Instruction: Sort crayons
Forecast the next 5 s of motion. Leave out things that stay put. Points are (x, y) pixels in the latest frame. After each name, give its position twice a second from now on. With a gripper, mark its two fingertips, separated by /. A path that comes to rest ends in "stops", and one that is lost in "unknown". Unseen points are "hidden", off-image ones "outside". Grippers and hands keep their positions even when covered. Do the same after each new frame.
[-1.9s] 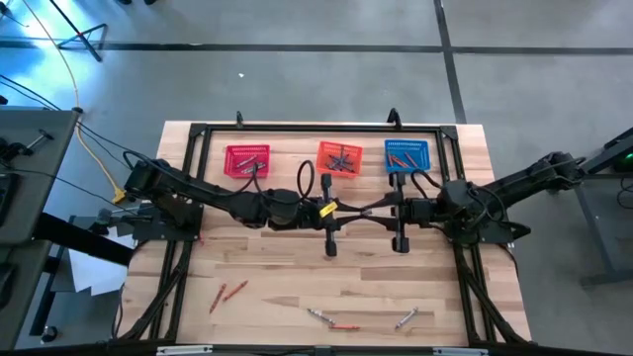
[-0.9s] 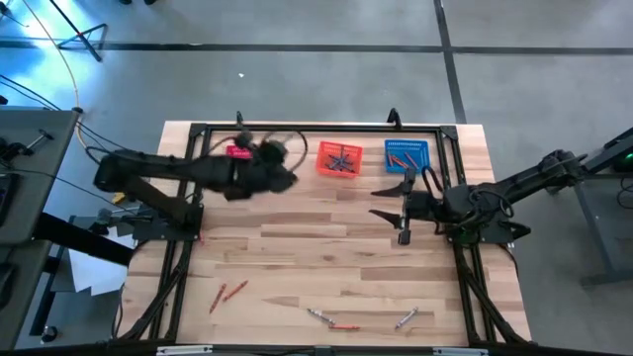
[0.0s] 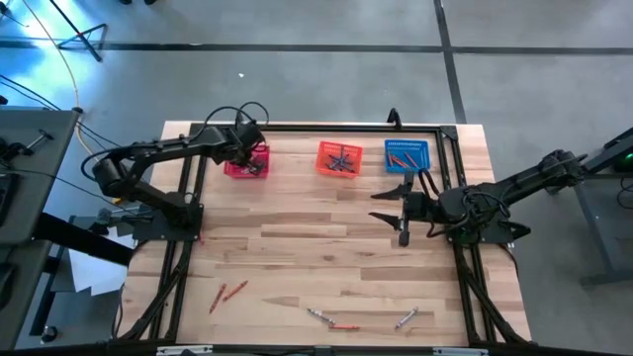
robot's left gripper: (243, 157)/(243, 157) (244, 159)/(244, 159) (244, 157)/(246, 158) (248, 159)/(252, 161) (278, 196)/(280, 199) (245, 242)/(249, 244) (213, 244)/(218, 245) (202, 246)/(207, 246) (199, 243)/(203, 242) (199, 242)/(203, 241) (204, 241)/(207, 241)

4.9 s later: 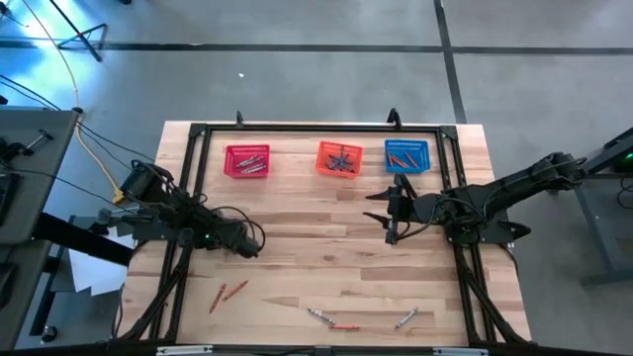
red crayon: hidden hidden hidden hidden hidden (226, 240) (232, 245) (237, 249) (242, 253) stops
robot's left gripper: (202, 241)/(205, 241) (216, 242)/(217, 242) (236, 244)/(236, 244) (236, 236)/(238, 236) (233, 225)/(239, 227) (229, 230)/(236, 233) (230, 234)/(237, 238) (247, 232)/(253, 235) (244, 237)/(251, 241) (244, 253)/(250, 256) (240, 251)/(246, 253)

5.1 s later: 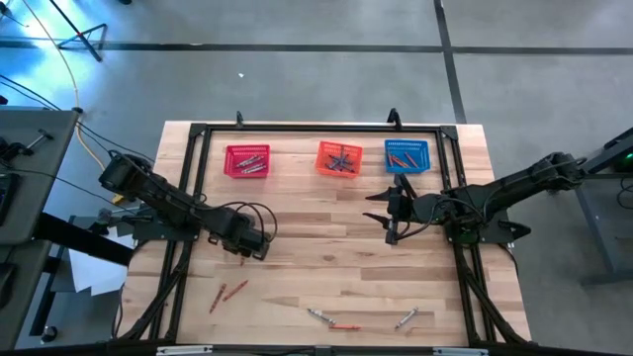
red crayon: (244, 255) (271, 239) (297, 223) (320, 210) (330, 213) (339, 212) (349, 210) (353, 209) hidden hidden hidden
robot's left gripper: (240, 251)/(245, 253) (247, 252)/(248, 252) (272, 234)/(273, 234) (324, 210)/(324, 210) (329, 212)/(329, 212) (343, 208)/(343, 208) (345, 208)/(345, 208) (345, 208)/(345, 209) (345, 209)/(347, 215) stops
robot's right gripper: (363, 213)/(365, 199) (363, 213)/(366, 199) (364, 213)/(366, 199) (361, 211)/(364, 198) (340, 212)/(342, 198) (339, 216)/(341, 201) (340, 214)/(341, 203) (340, 208)/(340, 208) (355, 181)/(355, 181) (398, 143)/(398, 143) (402, 147)/(403, 147)

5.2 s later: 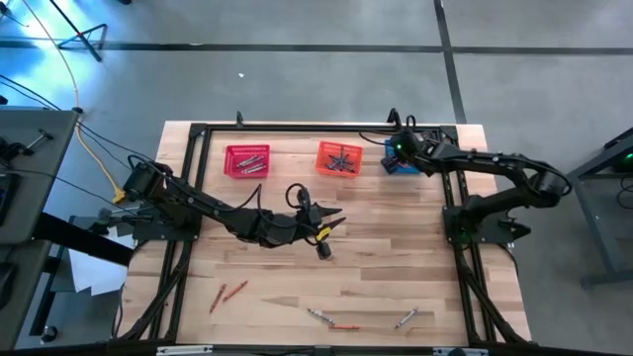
gray crayon: (407, 317) (407, 317) (407, 317) (407, 317) (407, 317) (401, 315) (394, 313) (389, 311) stops
robot's left gripper: (343, 211)/(345, 218) (342, 212)/(345, 218) (339, 208)/(342, 214) (340, 206)/(343, 212) (342, 226)/(343, 233) (340, 237)/(342, 244) stops
robot's right gripper: (399, 147)/(400, 147) (400, 155)/(407, 150) (398, 225)/(400, 219) (419, 295)/(418, 287) (416, 313)/(413, 305) (416, 315)/(410, 308) (397, 306)/(393, 299) (398, 303)/(398, 302) stops

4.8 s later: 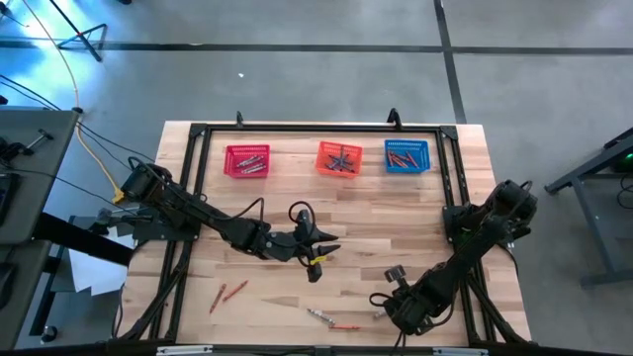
gray crayon: (387, 311) (387, 312) (387, 313) hidden hidden hidden hidden (389, 247) (395, 236) (394, 231) (389, 234)
robot's left gripper: (338, 240)/(340, 246) (338, 240)/(340, 247) (338, 242)/(340, 248) (338, 242)/(340, 248) (338, 242)/(340, 248) (338, 242)/(340, 248) (338, 242)/(340, 249) (337, 241)/(339, 248) (347, 240)/(348, 248) (353, 225)/(353, 233) (374, 227)/(375, 237)
robot's right gripper: (396, 304)/(396, 304) (396, 311)/(395, 310) (393, 313)/(387, 303) (390, 308)/(386, 301) (388, 304)/(388, 304) (389, 307)/(389, 307) (391, 299)/(391, 299) (398, 258)/(398, 258) (393, 231)/(393, 231) (389, 239)/(389, 238) (380, 232)/(380, 232)

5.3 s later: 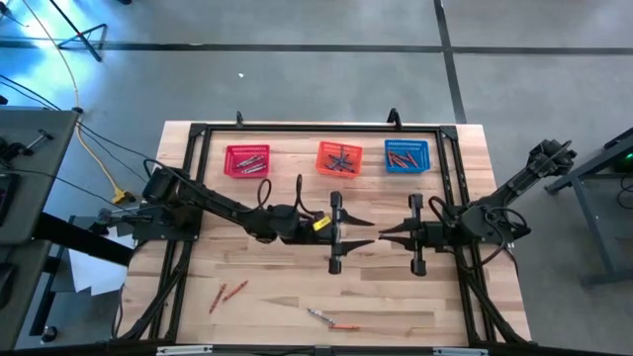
gray crayon: (388, 235) (386, 229) (386, 234) (376, 230) (373, 228) (373, 228) (376, 219) (323, 192) (271, 165) (256, 161) (251, 163)
robot's left gripper: (375, 225)/(375, 240) (375, 227)/(375, 243) (375, 227)/(375, 242) (375, 225)/(375, 240) (375, 225)/(375, 236) (376, 226)/(376, 226) (375, 216)/(375, 217) (302, 167)/(302, 168) (249, 150)/(250, 150) (250, 152)/(252, 153) (257, 152)/(262, 154)
robot's right gripper: (380, 235)/(380, 234) (378, 230)/(378, 229) (378, 234)/(378, 233) (369, 230)/(369, 229) (366, 228)/(366, 228) (366, 228)/(366, 227) (371, 232)/(371, 218) (394, 237)/(394, 223) (393, 231)/(394, 218) stops

